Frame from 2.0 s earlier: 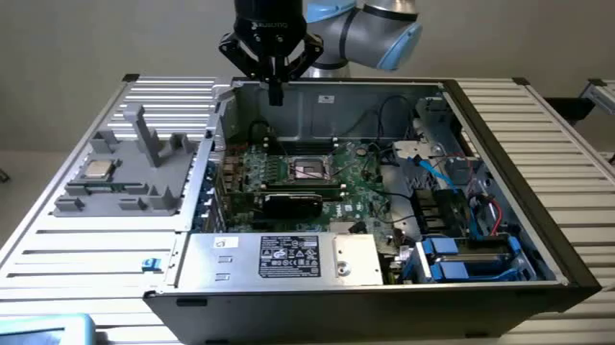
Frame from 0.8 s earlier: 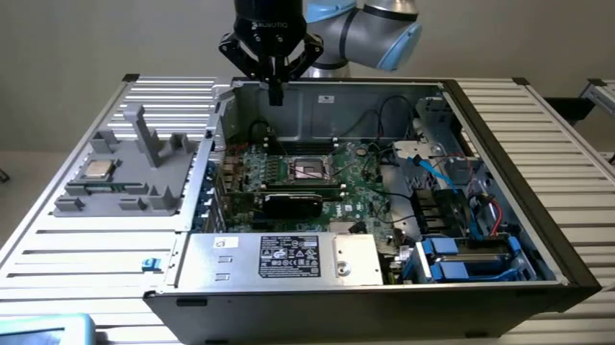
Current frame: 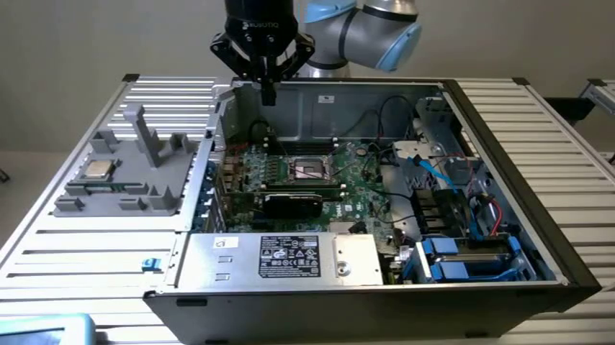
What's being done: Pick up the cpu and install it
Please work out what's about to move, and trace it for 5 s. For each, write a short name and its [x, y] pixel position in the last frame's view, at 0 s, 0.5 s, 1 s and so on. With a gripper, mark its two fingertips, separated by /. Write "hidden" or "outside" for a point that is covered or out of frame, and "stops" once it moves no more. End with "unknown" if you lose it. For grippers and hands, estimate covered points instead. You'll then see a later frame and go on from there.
gripper: [269, 104]/[268, 103] [256, 104]/[256, 104] [245, 104]/[244, 104] [229, 104]/[229, 104] [215, 104]/[215, 104] [201, 104]/[200, 104] [186, 104]/[185, 104] [169, 105]/[169, 104] [153, 105]/[152, 105] [136, 105]/[136, 105] [120, 105]/[119, 105]

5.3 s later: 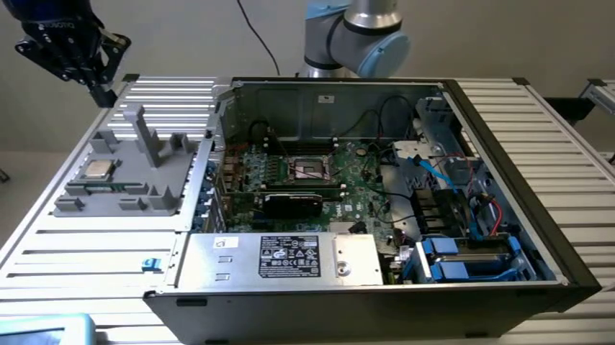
gripper: [110, 105]/[110, 105] [93, 105]/[93, 105] [76, 105]/[76, 105] [65, 104]/[65, 104] [61, 99]/[61, 99] [56, 94]/[55, 94] [51, 90]/[50, 90] [45, 86]/[45, 86] [41, 83]/[40, 83] [36, 80]/[36, 80] [35, 80]/[35, 80]

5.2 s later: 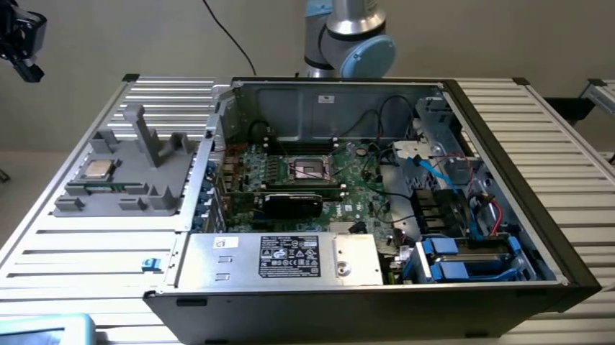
gripper: [35, 80]/[35, 80] [35, 80]/[35, 80] [36, 80]/[35, 80] [43, 80]/[27, 80] [49, 79]/[20, 78] [52, 77]/[15, 77] [52, 77]/[15, 77] [53, 78]/[15, 78] [52, 80]/[15, 80] [54, 85]/[17, 84] [57, 90]/[20, 89]

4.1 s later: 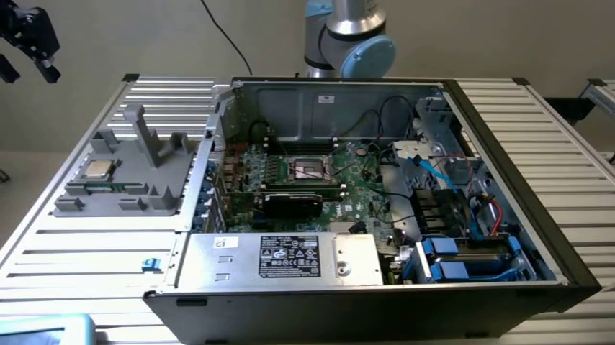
gripper: [53, 81]/[15, 80] [55, 86]/[18, 85] [58, 91]/[21, 90] [59, 96]/[23, 96] [60, 101]/[24, 101] [59, 105]/[23, 105] [62, 109]/[25, 109] [65, 113]/[29, 113] [69, 116]/[33, 116] [71, 120]/[37, 120] [75, 124]/[41, 125]

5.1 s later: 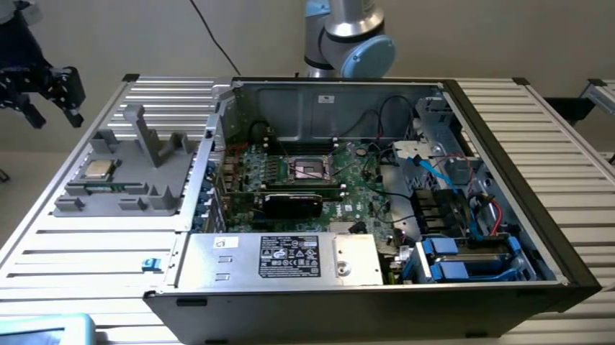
gripper: [77, 125]/[42, 126] [83, 129]/[49, 130] [89, 133]/[56, 134] [92, 137]/[59, 138] [96, 140]/[60, 141] [98, 144]/[62, 145] [100, 148]/[65, 148] [102, 151]/[67, 152] [104, 154]/[69, 154] [105, 154]/[70, 155] [107, 157]/[72, 158]

